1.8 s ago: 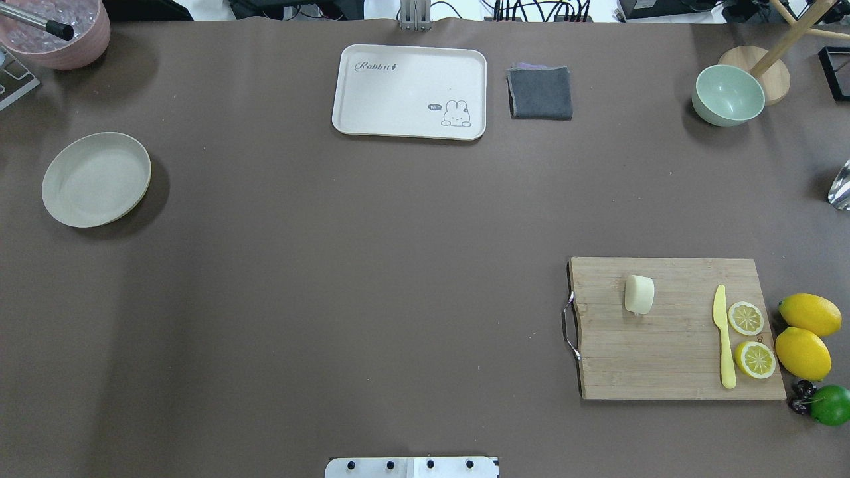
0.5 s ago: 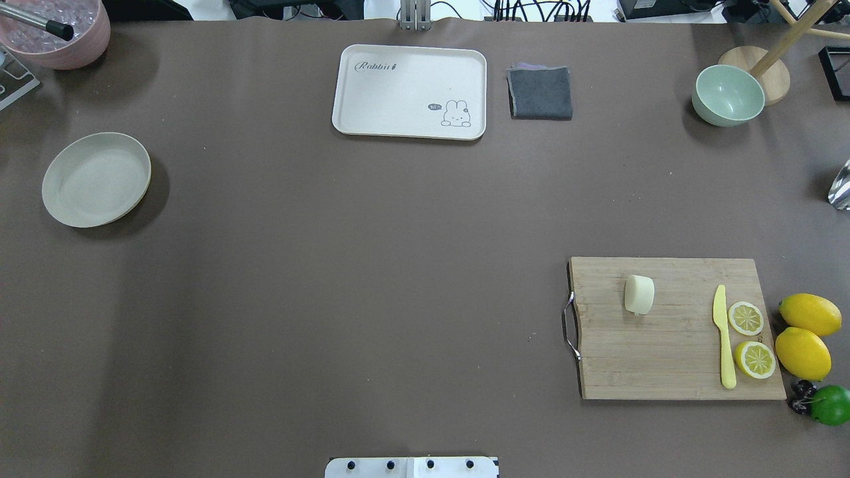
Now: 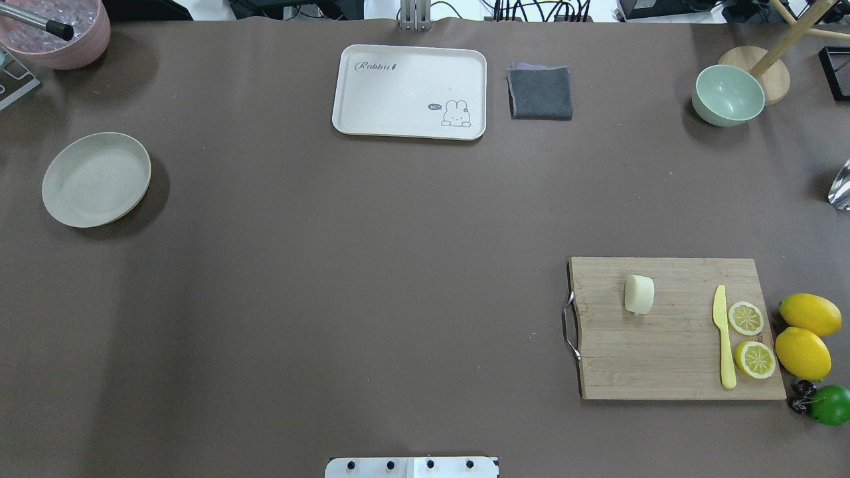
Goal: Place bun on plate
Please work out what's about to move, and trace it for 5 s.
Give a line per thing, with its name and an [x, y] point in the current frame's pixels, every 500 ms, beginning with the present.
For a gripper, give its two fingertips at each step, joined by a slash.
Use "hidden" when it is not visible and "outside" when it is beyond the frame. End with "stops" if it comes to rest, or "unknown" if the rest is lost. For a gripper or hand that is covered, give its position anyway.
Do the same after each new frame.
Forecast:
round cream plate: [97, 179] [97, 179] [97, 179] [97, 179] [97, 179] [97, 179] [97, 179] [99, 179] [109, 178] [120, 177] [208, 181]
robot's left gripper: outside outside outside outside outside outside outside/[35, 194] [30, 196]/[62, 202] [47, 196]/[59, 197] [58, 181]/[60, 181] [152, 162]/[154, 161]
robot's right gripper: outside outside outside outside outside outside outside outside outside outside [799, 221]/[846, 216]

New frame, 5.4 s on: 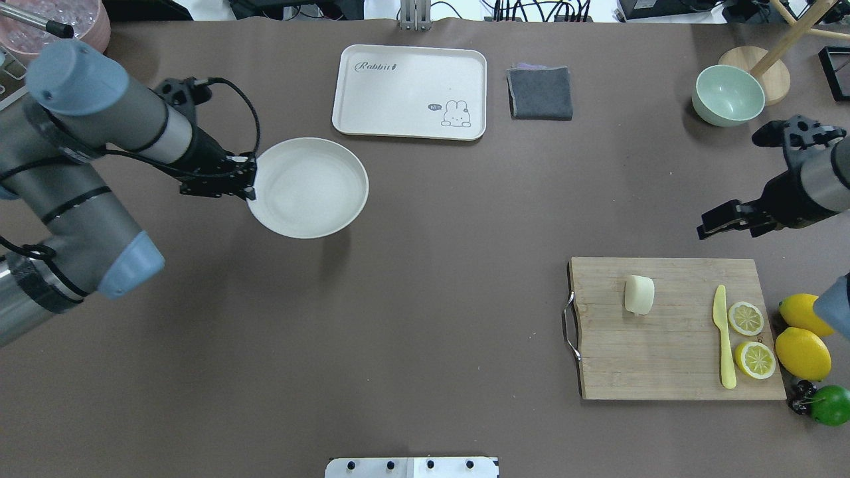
round cream plate: [308, 187] [383, 223] [404, 235] [413, 239] stops
white steamed bun: [639, 293] [639, 293] [639, 293] [639, 293] [639, 293] [640, 294] [635, 287] [589, 264] [507, 230] [445, 224] [413, 224]
robot's left gripper: [246, 193]/[248, 192] [332, 234]/[334, 234] [351, 245]/[353, 244] [359, 249]/[362, 248] [362, 249]/[367, 248] [348, 253]/[379, 244] [338, 252]/[382, 240] [318, 243]/[362, 230] [225, 241]/[272, 233] [194, 244]/[242, 238] [194, 244]/[241, 238]
robot's right gripper: [704, 232]/[752, 229] [641, 275]/[690, 272] [630, 296]/[679, 295] [618, 298]/[666, 297] [616, 291]/[660, 290] [624, 290]/[650, 289] [626, 287]/[644, 287] [587, 262]/[604, 262] [504, 227]/[522, 227] [420, 215]/[439, 216] [402, 224]/[420, 223]

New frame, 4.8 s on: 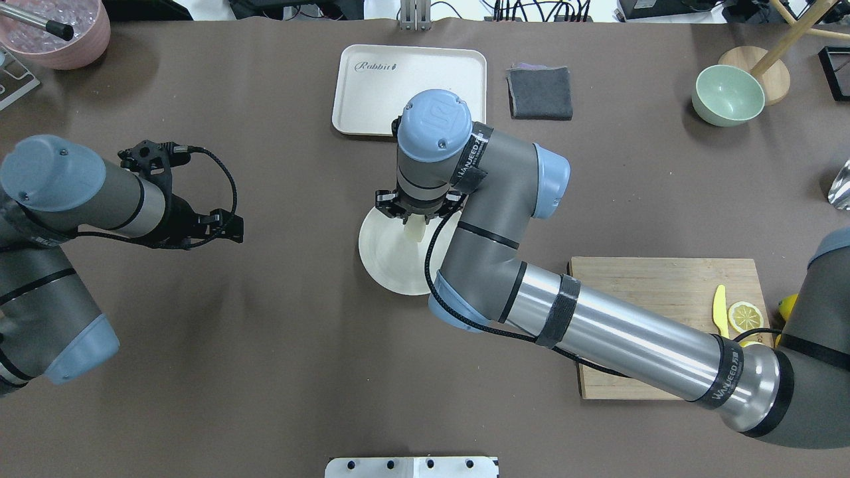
robot's left gripper: [193, 244]/[241, 238] [196, 244]/[243, 238] [196, 243]/[243, 237] [182, 229]/[230, 222] [21, 196]/[72, 199] outside outside outside outside outside outside
robot's right gripper: [405, 220]/[424, 220] [402, 225]/[421, 224] [397, 230]/[425, 229] [419, 217]/[467, 216] [602, 193]/[654, 182] [822, 178]/outside outside outside outside outside outside

